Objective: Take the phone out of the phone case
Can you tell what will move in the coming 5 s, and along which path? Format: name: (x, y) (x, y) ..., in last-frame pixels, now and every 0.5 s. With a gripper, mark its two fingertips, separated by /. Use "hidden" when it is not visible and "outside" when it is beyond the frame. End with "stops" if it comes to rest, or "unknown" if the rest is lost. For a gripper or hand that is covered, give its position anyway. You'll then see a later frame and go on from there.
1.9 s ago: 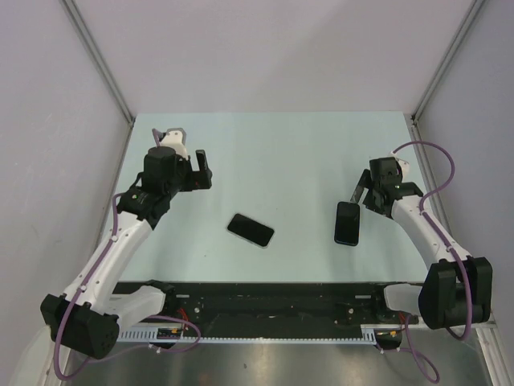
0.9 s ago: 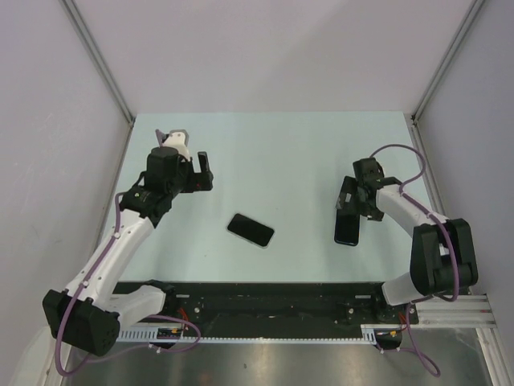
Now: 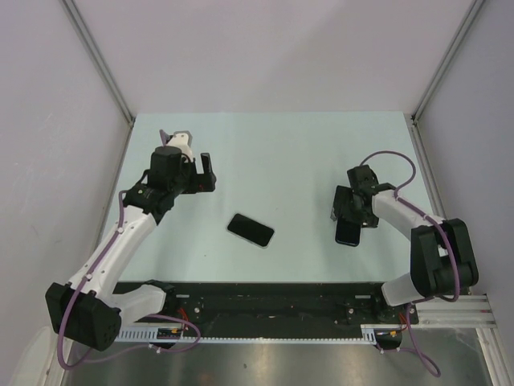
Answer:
black phone in dark case: (349, 224) (348, 224) (342, 224) (326, 222) (309, 219) (304, 218) (302, 217) (295, 193) (292, 165) (289, 165) (281, 158)
robot's left gripper: (186, 179)/(214, 178) (187, 181)/(215, 179) (200, 190)/(225, 187) (251, 206)/(271, 199) (280, 215)/(297, 206) (293, 212)/(304, 206) (303, 212)/(305, 211) (297, 190)/(298, 189) (293, 156)/(294, 155) (290, 158)/(290, 156) (282, 148)/(282, 147)
robot's right gripper: (336, 219)/(361, 225) (336, 223)/(362, 229) (334, 226)/(353, 229) (311, 221)/(329, 225) (297, 221)/(314, 225) (294, 220)/(311, 224) (292, 219)/(309, 223) (306, 192)/(322, 199) (302, 179)/(306, 184) (303, 179)/(303, 180) (299, 170)/(298, 171)

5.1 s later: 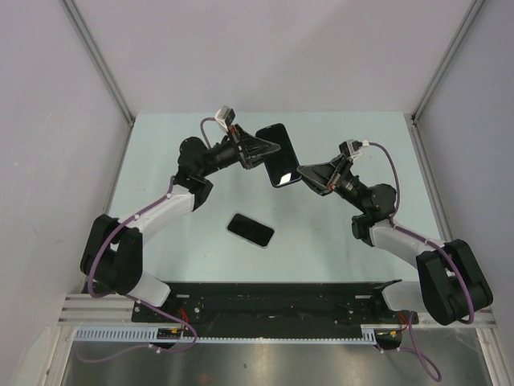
black phone in dark case: (279, 155) (273, 142) (271, 135) (271, 130) (272, 140) (270, 143) (268, 144) (265, 145) (263, 148) stops
robot's left gripper: (280, 146)/(280, 145) (273, 132)/(272, 130) (272, 125)/(271, 124) (274, 119)/(273, 117) (276, 128)/(275, 126) (274, 133)/(274, 132) (271, 133)/(271, 131) (272, 132)/(270, 123) (271, 134)/(271, 132) stops
robot's right gripper: (296, 168)/(295, 169) (292, 153)/(291, 153) (288, 146)/(287, 147) (286, 144)/(285, 145) (285, 158)/(284, 161) (280, 159)/(283, 164) (276, 160)/(276, 160) (271, 161)/(271, 161) (270, 162)/(270, 163) (284, 160)/(284, 163) (276, 164)/(276, 164)

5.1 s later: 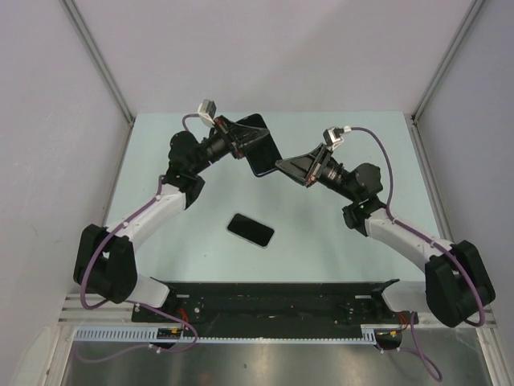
black phone in dark case: (259, 146) (254, 138) (250, 132) (247, 134) (246, 139) (246, 143) (247, 143) (247, 142) (245, 140) stops
robot's left gripper: (269, 132)/(268, 130) (266, 127)/(265, 126) (258, 116)/(256, 115) (253, 112)/(251, 111) (253, 123)/(251, 122) (257, 126)/(256, 124) (258, 127)/(257, 126) (258, 127)/(257, 125) (258, 125)/(257, 123) (253, 121)/(253, 119) (253, 126)/(253, 124)
robot's right gripper: (276, 163)/(276, 163) (274, 154)/(274, 154) (271, 143)/(271, 143) (271, 139)/(271, 139) (269, 138)/(266, 141) (300, 164)/(290, 164) (277, 158)/(273, 157) (271, 157)/(268, 156) (270, 156)/(268, 156) (264, 147)/(265, 147) (264, 150)/(264, 150)

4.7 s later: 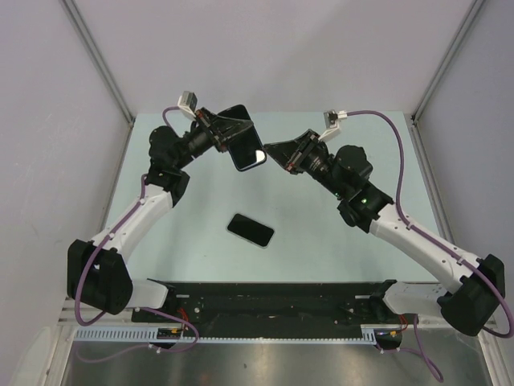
robot's left gripper: (253, 123)/(253, 121) (254, 125)/(254, 123) (256, 128)/(256, 126) (258, 126)/(257, 125) (258, 123)/(258, 122) (260, 125)/(260, 123) (249, 113)/(248, 112) (255, 121)/(254, 120) (261, 131)/(260, 129) (260, 130)/(260, 128) (260, 124)/(259, 122)
robot's right gripper: (263, 148)/(263, 148) (265, 149)/(266, 150) (268, 152)/(271, 153) (270, 155)/(274, 155) (268, 163)/(271, 163) (272, 165)/(277, 166) (270, 196)/(276, 199) (276, 178)/(284, 180) (266, 164)/(268, 168) (262, 162)/(262, 163) (262, 158)/(262, 158)

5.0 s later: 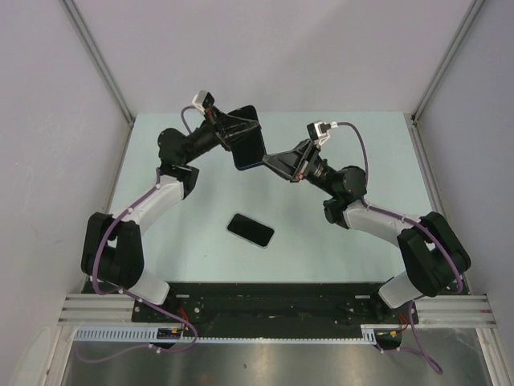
black phone in dark case: (247, 138) (243, 122) (242, 109) (247, 120) (252, 141) (256, 154) (257, 155) (256, 155) (255, 153) (251, 148) (247, 143)
robot's left gripper: (260, 123)/(259, 121) (257, 106)/(255, 104) (255, 89)/(252, 88) (254, 88)/(252, 86) (268, 136)/(267, 134) (270, 143)/(269, 141) (270, 144)/(270, 142) (270, 142)/(270, 141) (269, 141)/(268, 140) (265, 136)/(265, 135) (260, 130)/(260, 129)
robot's right gripper: (262, 157)/(262, 157) (262, 144)/(262, 144) (265, 132)/(265, 132) (268, 129)/(267, 129) (278, 154)/(283, 155) (271, 176)/(284, 179) (275, 178)/(289, 181) (276, 176)/(291, 179) (275, 175)/(289, 178) (271, 173)/(286, 176) (268, 168)/(283, 173)

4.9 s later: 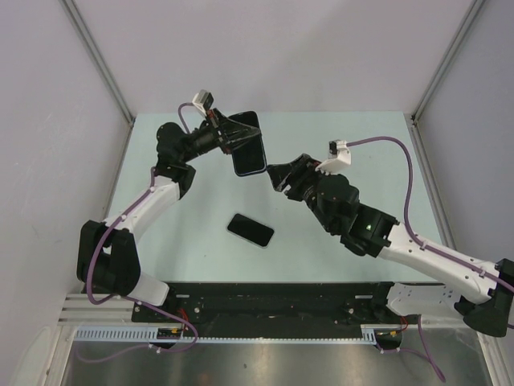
black phone in dark case: (247, 144) (244, 140) (243, 140) (243, 141) (243, 142) (258, 156) (287, 168) (317, 179) (328, 203) (328, 203) (324, 199)
robot's left gripper: (261, 131)/(261, 129) (256, 125)/(256, 124) (256, 127)/(256, 125) (257, 128)/(257, 126) (257, 127)/(256, 126) (269, 144)/(264, 132) (273, 161)/(271, 143) (273, 173)/(275, 155) (272, 174)/(277, 156) (272, 181)/(280, 165) (276, 192)/(290, 181)
robot's right gripper: (268, 168)/(283, 173) (266, 163)/(281, 168) (264, 166)/(281, 171) (255, 165)/(266, 168) (243, 161)/(245, 162) (262, 173)/(263, 173) (286, 180)/(287, 180) (318, 190)/(319, 190) (331, 210)/(333, 210) (330, 210)/(336, 211) (327, 204)/(331, 205)

